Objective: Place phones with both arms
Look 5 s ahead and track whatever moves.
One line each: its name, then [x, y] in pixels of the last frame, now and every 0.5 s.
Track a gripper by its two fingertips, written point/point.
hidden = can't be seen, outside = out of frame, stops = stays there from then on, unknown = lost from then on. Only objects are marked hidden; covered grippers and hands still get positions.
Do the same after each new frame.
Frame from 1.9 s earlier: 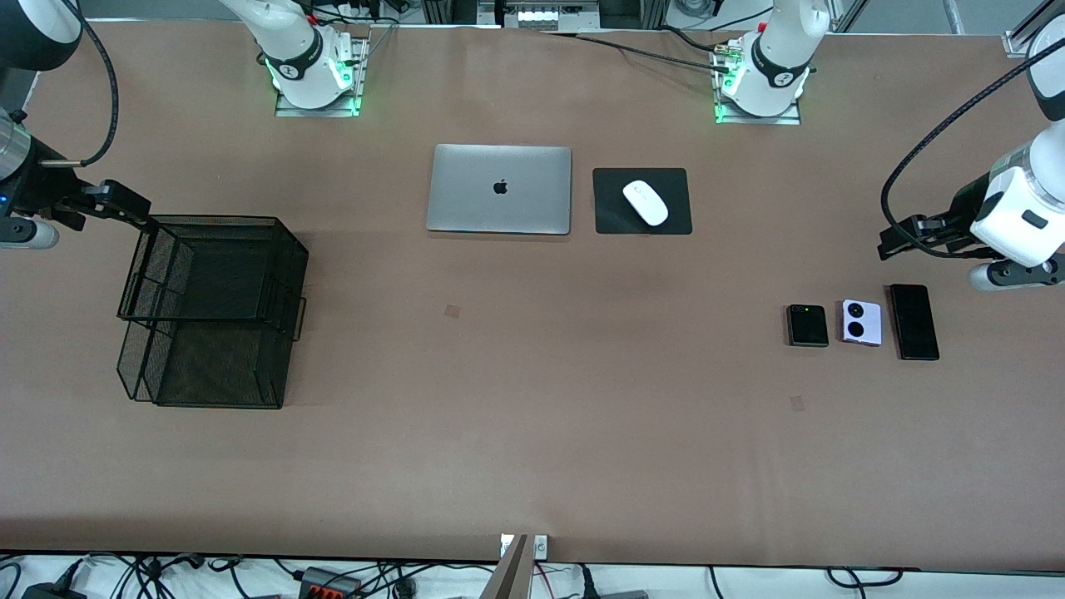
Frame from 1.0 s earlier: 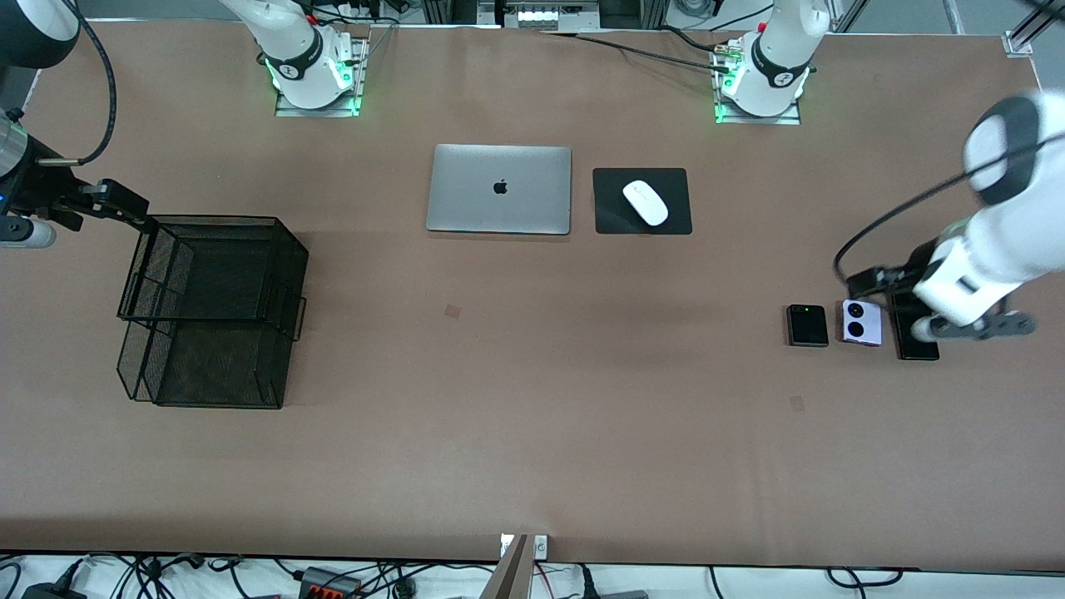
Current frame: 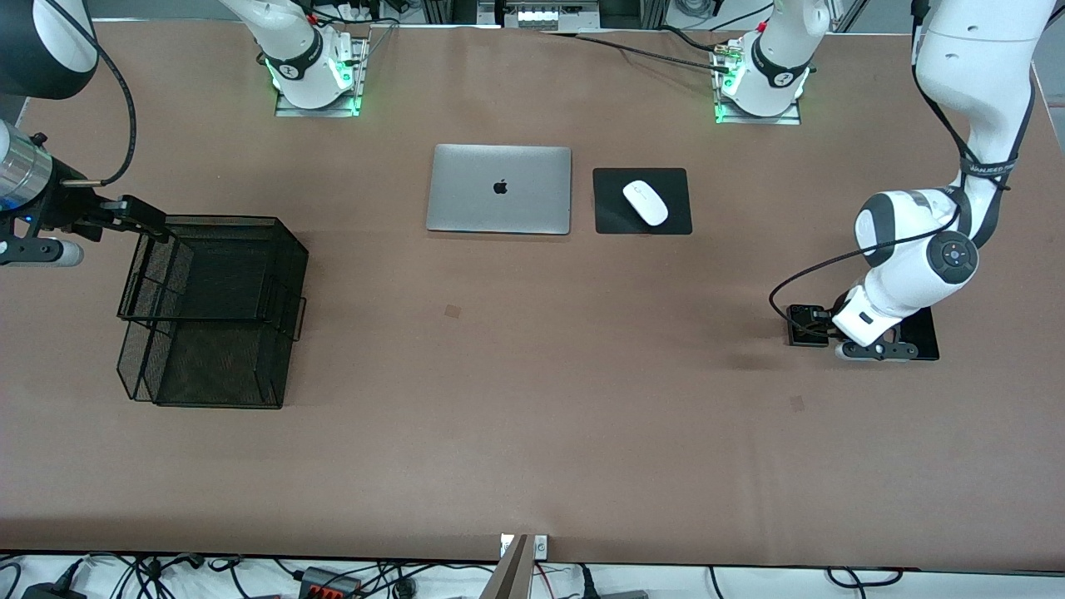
small black folded phone: [807, 324] [807, 324] [807, 324] [807, 324] [767, 319] [682, 310] hidden hidden hidden hidden [517, 329]
robot's left gripper: [799, 332]/[842, 333] [788, 332]/[830, 337] [787, 329]/[829, 335] [790, 328]/[824, 334] [750, 326]/[785, 325] [665, 321]/[700, 307] [554, 332]/[589, 321] [510, 334]/[547, 334] [496, 328]/[532, 332] [493, 328]/[536, 334] [520, 351]/[565, 359]
robot's right gripper: [101, 236]/[163, 238] [102, 235]/[164, 237] [107, 235]/[168, 237] [108, 235]/[169, 236] [126, 242]/[186, 242] [130, 254]/[189, 253] [123, 256]/[184, 255] [123, 258]/[184, 257] [129, 261]/[189, 260] [136, 268]/[195, 267] [151, 272]/[209, 268]

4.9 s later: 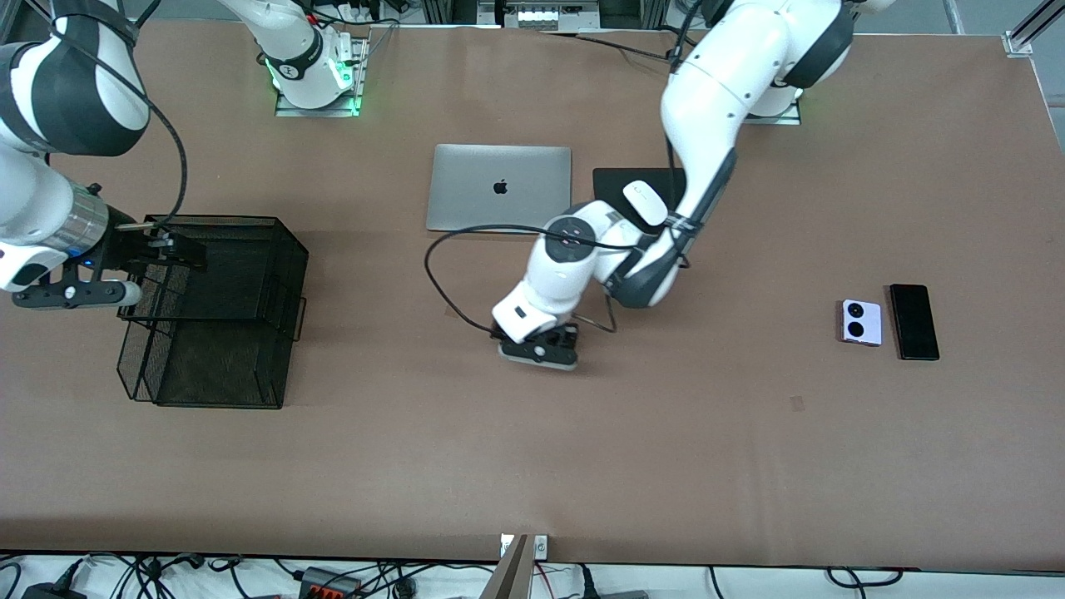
small black folded phone: [517, 329] [517, 329] [517, 329] [517, 329] [517, 329] [517, 329] [517, 329] [517, 329] [510, 330] [468, 333] [426, 337]
robot's left gripper: [505, 345]/[549, 352] [611, 354]/[663, 367] [721, 352]/[771, 367] [807, 346]/[855, 359] [834, 343]/[880, 358] [851, 345]/[895, 363] [852, 338]/[894, 349] [843, 327]/[885, 336] [840, 322]/[881, 330] stops
robot's right gripper: [143, 271]/[201, 268] [213, 291]/[271, 279] [340, 324]/[390, 304] [433, 337]/[476, 315] [480, 338]/[522, 322] [493, 330]/[536, 319] [493, 329]/[535, 320] [497, 330]/[539, 320] [497, 330]/[539, 321] [501, 332]/[535, 325] [459, 344]/[497, 340]

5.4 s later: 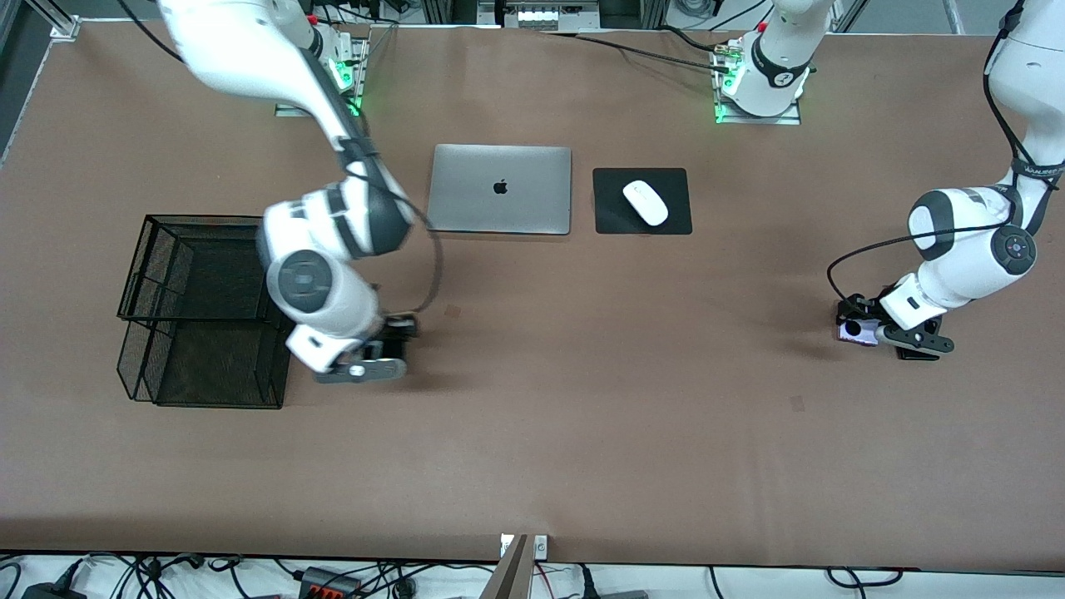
small black folded phone: [391, 339] [315, 314] [238, 288] [225, 285] [225, 288] [231, 290] stops
lilac folded phone: [859, 321] [781, 314] [703, 307] [602, 314] [521, 321] [501, 318] [493, 311] stops
robot's left gripper: [839, 322]/[874, 330] [797, 314]/[833, 316] [696, 316]/[735, 305] [569, 324]/[602, 304] [504, 334]/[537, 318] [484, 318]/[521, 317] [470, 309]/[506, 311] [469, 314]/[511, 317] [498, 339]/[543, 346] [589, 354]/[641, 368] [699, 340]/[754, 351]
robot's right gripper: [360, 340]/[401, 337] [267, 304]/[310, 298] [210, 273]/[252, 269] [206, 270]/[247, 268] [206, 274]/[245, 275] [214, 279]/[253, 280] [207, 279]/[255, 282] [164, 286]/[218, 288] [160, 296]/[217, 296] [178, 299]/[232, 299] [263, 325]/[317, 316]

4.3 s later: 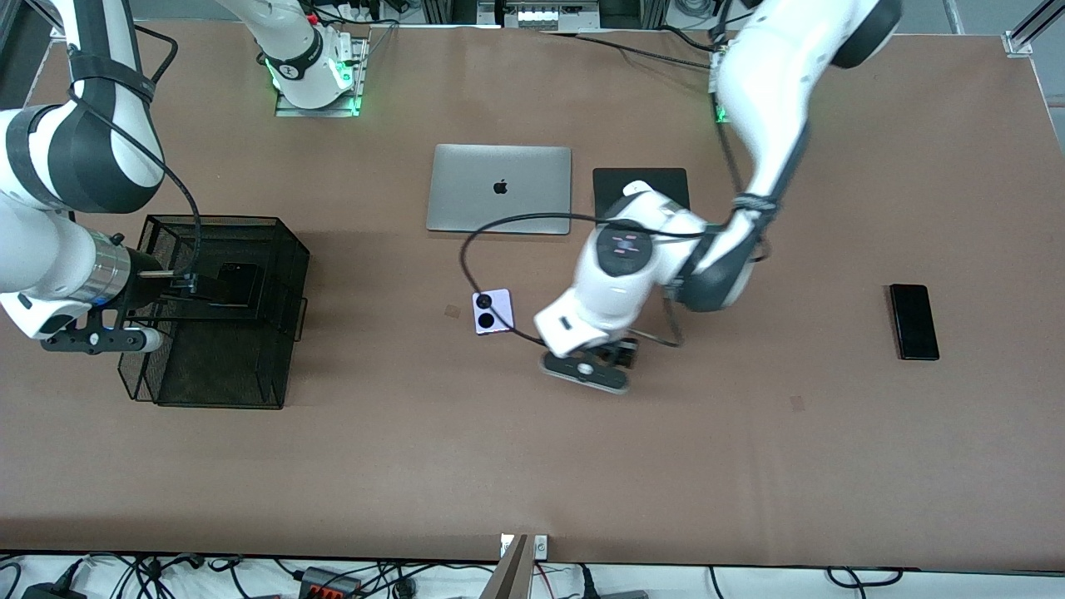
lilac folded phone: [493, 311] [493, 311] [493, 311] [493, 311] hidden hidden hidden [493, 311] [493, 311] [493, 312] [450, 326]
long black smartphone: [914, 321] [914, 321] [914, 321] [914, 321] [914, 321] [914, 321] [914, 321] [914, 321] [910, 322] [897, 317] [852, 306]
robot's left gripper: [555, 352]/[604, 366] [667, 347]/[723, 359] [754, 325]/[807, 328] [840, 322]/[890, 334] [885, 330]/[933, 350] [897, 337]/[943, 357] [913, 329]/[959, 340] [892, 321]/[934, 326] [895, 322]/[929, 326] [882, 320]/[915, 325] [845, 306]/[882, 308]
robot's right gripper: [167, 298]/[223, 298] [224, 315]/[278, 310] [362, 332]/[412, 316] [439, 334]/[483, 320] [473, 332]/[515, 320] [472, 329]/[514, 320] [470, 327]/[513, 318] [472, 322]/[513, 314] [470, 319]/[511, 311] [473, 319]/[510, 312] [449, 332]/[488, 327]

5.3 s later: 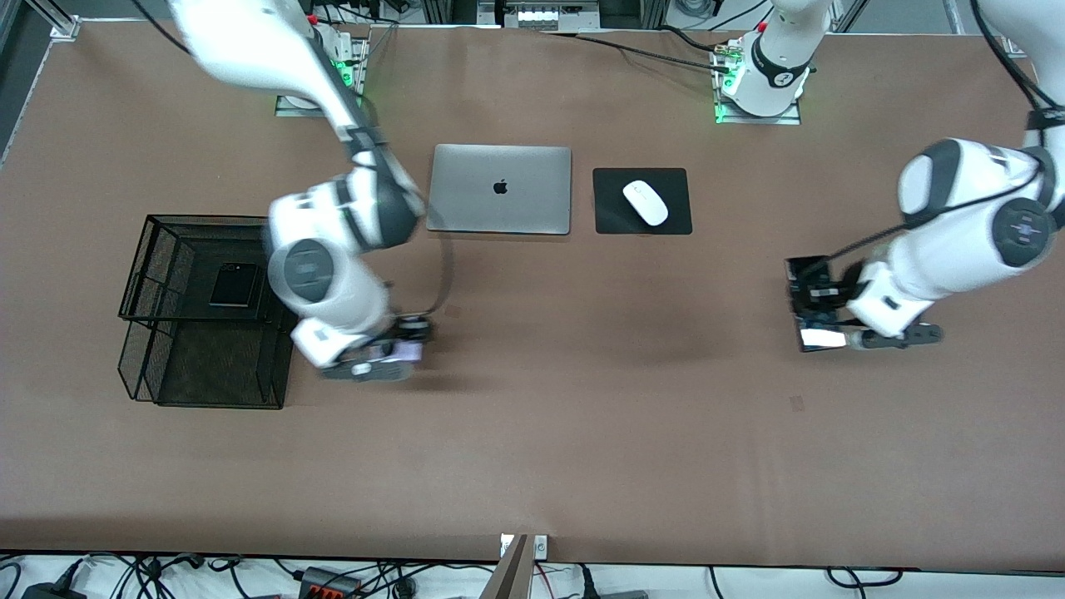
lilac folded phone: [403, 341] [323, 345] [243, 349] [202, 351] [212, 353] stops
long black smartphone: [815, 303] [709, 311] [602, 318] [525, 318] [501, 316] stops
robot's left gripper: [790, 307]/[829, 303] [633, 303]/[669, 291] [542, 325]/[576, 311] [502, 316]/[539, 313] [478, 316]/[515, 319] [477, 314]/[511, 318] [473, 316]/[515, 322] [489, 340]/[534, 347] [547, 351]/[599, 362] [625, 352]/[681, 364] [681, 330]/[741, 340]
robot's right gripper: [374, 341]/[417, 341] [231, 351]/[274, 354] [169, 349]/[212, 352] [184, 352]/[225, 355] [191, 352]/[232, 355] [179, 356]/[226, 360] [151, 357]/[203, 360] [164, 359]/[217, 358] [160, 348]/[216, 346] [206, 342]/[261, 335] [344, 347]/[396, 332]

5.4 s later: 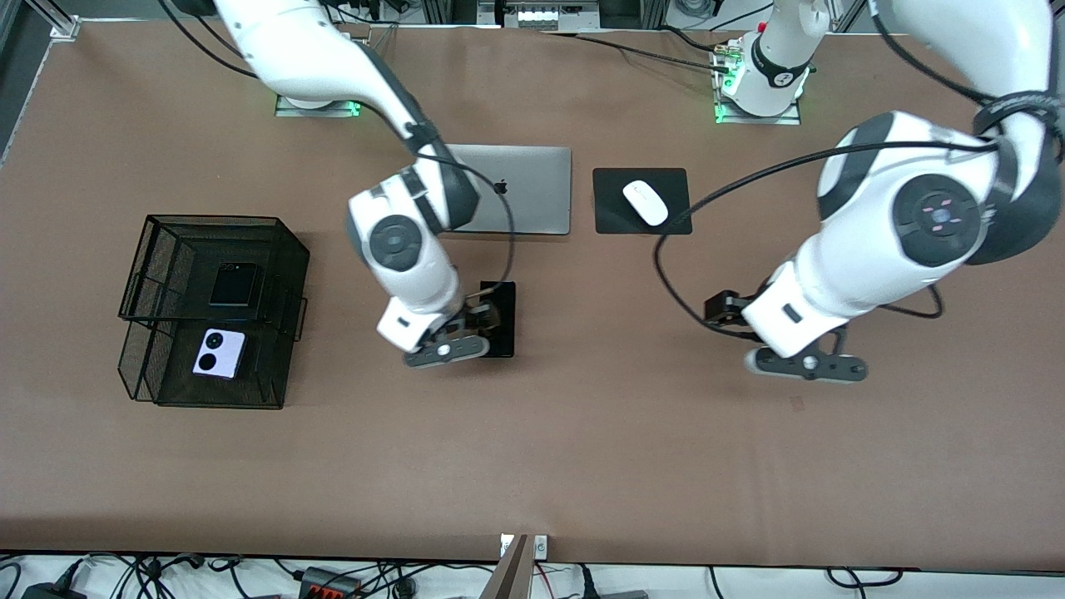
long black smartphone: [496, 318] [496, 318] [496, 318] [496, 318] [496, 318] [496, 318] [480, 323] [465, 327] [431, 329] [307, 312] [213, 285]
robot's left gripper: [717, 322]/[777, 329] [799, 298]/[862, 299] [868, 266]/[933, 258] [858, 263]/[919, 255] [854, 263]/[916, 255] [856, 266]/[919, 261] [863, 267]/[925, 261] [865, 267]/[927, 261] [886, 277]/[947, 268] [905, 285]/[965, 274] [906, 270]/[968, 259]
robot's right gripper: [439, 341]/[486, 332] [471, 331]/[515, 327] [477, 324]/[521, 322] [475, 323]/[518, 320] [475, 321]/[517, 319] [475, 320]/[517, 319] [482, 319]/[516, 317] [481, 320]/[515, 319] [411, 325]/[452, 328] [280, 312]/[322, 310] [179, 276]/[218, 275]

